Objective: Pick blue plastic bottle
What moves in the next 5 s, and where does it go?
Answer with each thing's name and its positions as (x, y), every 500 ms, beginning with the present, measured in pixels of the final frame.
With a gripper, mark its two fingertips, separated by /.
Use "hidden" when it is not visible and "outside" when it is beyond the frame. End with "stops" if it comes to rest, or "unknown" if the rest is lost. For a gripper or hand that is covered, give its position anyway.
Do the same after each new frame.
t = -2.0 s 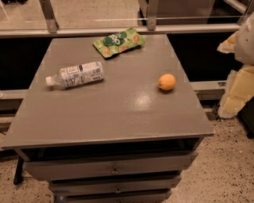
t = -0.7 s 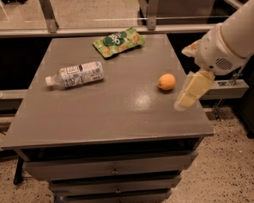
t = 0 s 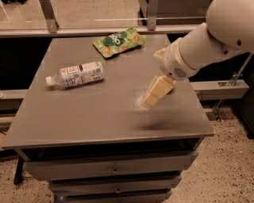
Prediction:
robot gripper: (144, 105)/(154, 55) (134, 104)/(146, 55) (130, 101)/(145, 55) (118, 98)/(136, 56) (104, 95)/(122, 58) (94, 98)/(115, 65) (91, 100)/(112, 68) (91, 100)/(112, 68) (91, 100)/(112, 68) (91, 99)/(112, 67) (90, 98)/(111, 66)

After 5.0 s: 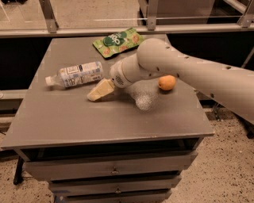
robot gripper: (90, 98)/(111, 66) (100, 91)/(121, 57) (110, 85)/(132, 49) (107, 81)/(130, 43) (105, 77)/(128, 37) (102, 74)/(125, 32) (100, 74)/(121, 31) (98, 72)/(113, 27) (94, 73)/(97, 24) (95, 78)/(87, 36) (96, 81)/(85, 43)

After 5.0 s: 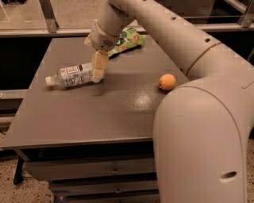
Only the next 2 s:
clear plastic bottle with blue label: (77, 75) (77, 75) (77, 75) (76, 73) (75, 65)
robot gripper: (96, 81)/(85, 43) (92, 83)/(84, 47) (89, 83)/(85, 56) (87, 80)/(86, 62) (85, 74)/(87, 59)

